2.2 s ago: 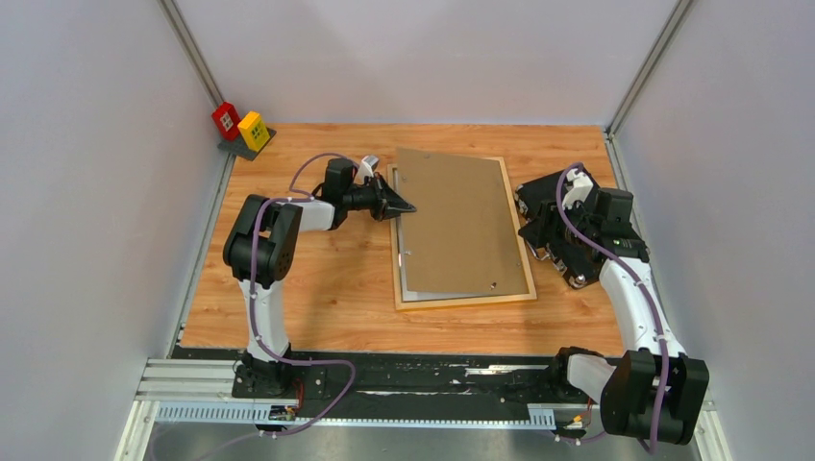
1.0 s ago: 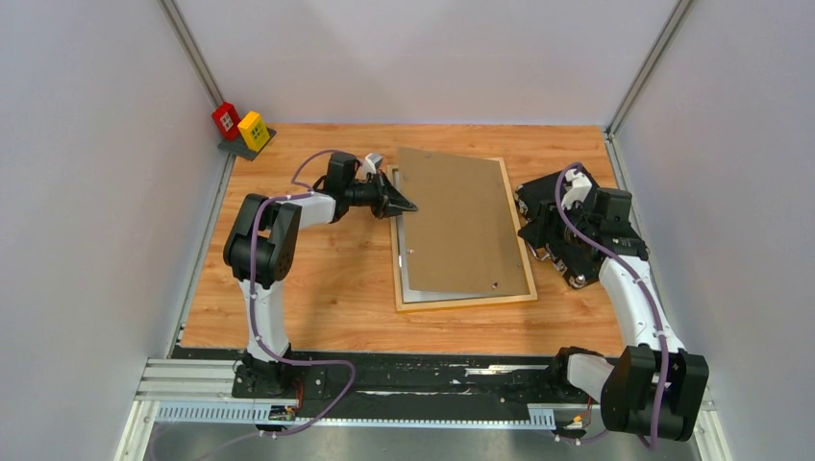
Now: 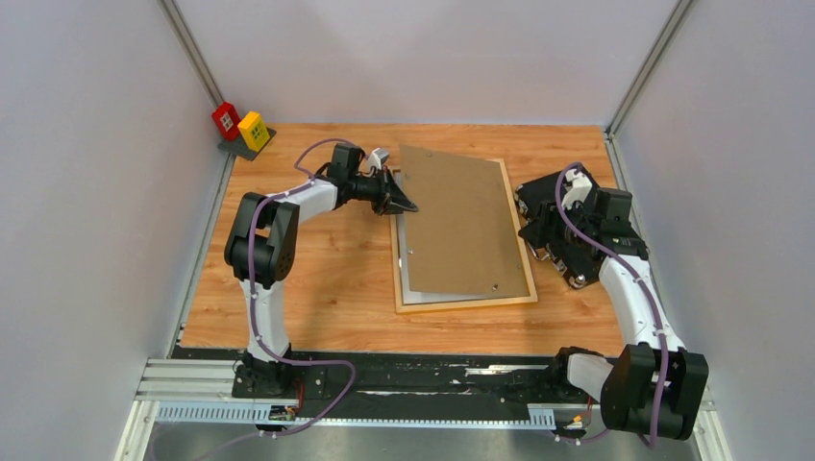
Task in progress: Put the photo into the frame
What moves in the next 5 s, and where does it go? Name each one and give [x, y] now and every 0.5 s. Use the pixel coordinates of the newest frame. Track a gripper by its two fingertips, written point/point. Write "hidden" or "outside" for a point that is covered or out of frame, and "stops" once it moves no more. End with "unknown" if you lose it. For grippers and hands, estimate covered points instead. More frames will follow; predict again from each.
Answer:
brown backing board: [460, 222] [459, 224] [458, 226] [458, 231] [457, 236] stops
robot's left gripper: [417, 210]/[417, 210] [417, 212]/[417, 212] [414, 216]/[415, 216] [408, 226]/[415, 222] [408, 231]/[419, 224] [407, 238]/[414, 234] [408, 238]/[414, 234] [407, 238]/[413, 234] [407, 238]/[413, 235] [406, 239]/[415, 234] [403, 237]/[428, 229]
robot's right gripper: [520, 232]/[536, 229] [520, 232]/[536, 229] [520, 232]/[536, 229] [519, 233]/[536, 230] [519, 233]/[536, 230] [520, 233]/[536, 230] [520, 236]/[537, 233] [511, 251]/[529, 247] [509, 255]/[526, 252] stops

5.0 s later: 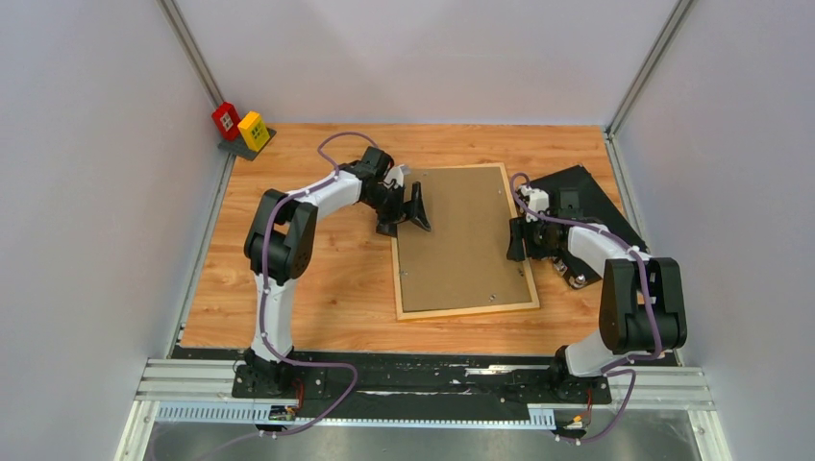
brown backing board: [457, 238] [453, 239] [451, 239] [451, 239] [451, 239] [451, 239] [451, 239] [451, 239] [445, 239] [435, 238] [430, 238]
wooden picture frame: [457, 239] [453, 239] [451, 239] [451, 239] [451, 239] [451, 239] [451, 239] [451, 239] [445, 239] [435, 238] [430, 238]
robot's left gripper: [403, 236]/[428, 229] [397, 236]/[423, 230] [394, 236]/[421, 230] [390, 230]/[418, 225] [385, 219]/[414, 218] [376, 202]/[406, 207] [372, 196]/[400, 202] [374, 192]/[403, 196] [373, 189]/[402, 194] [355, 225]/[383, 235] [338, 239]/[365, 254]
robot's right gripper: [507, 256]/[524, 253] [507, 256]/[524, 253] [507, 257]/[524, 253] [507, 257]/[524, 253] [506, 256]/[522, 253] [507, 252]/[522, 249] [506, 252]/[521, 249] [505, 254]/[520, 251] [502, 256]/[516, 254] [487, 265]/[500, 261] [481, 267]/[494, 263]

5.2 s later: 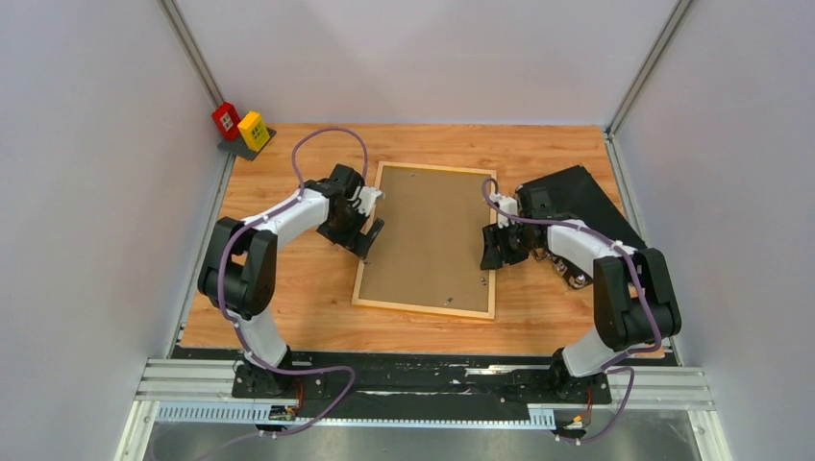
robot's left gripper: [337, 242]/[364, 257] [340, 244]/[367, 258] [341, 244]/[367, 259] [342, 250]/[368, 265] [343, 256]/[368, 271] stops

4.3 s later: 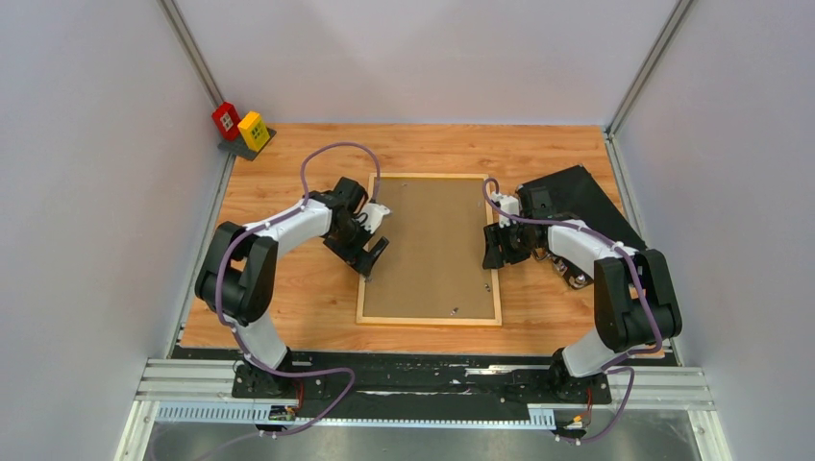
robot's left gripper: [345, 257]/[368, 276] [346, 257]/[369, 276] [346, 260]/[369, 279] [346, 266]/[367, 286] [348, 258]/[370, 277] [352, 238]/[375, 255] [357, 240]/[373, 250] [364, 243]/[371, 246] stops
robot's right gripper: [483, 266]/[497, 261] [483, 266]/[497, 261] [483, 266]/[498, 261] [484, 266]/[498, 261] [484, 265]/[498, 260] [489, 270]/[503, 263] [485, 289]/[499, 280] [487, 290]/[501, 281] [487, 292]/[500, 284] [490, 289]/[497, 285] [489, 285]/[498, 279]

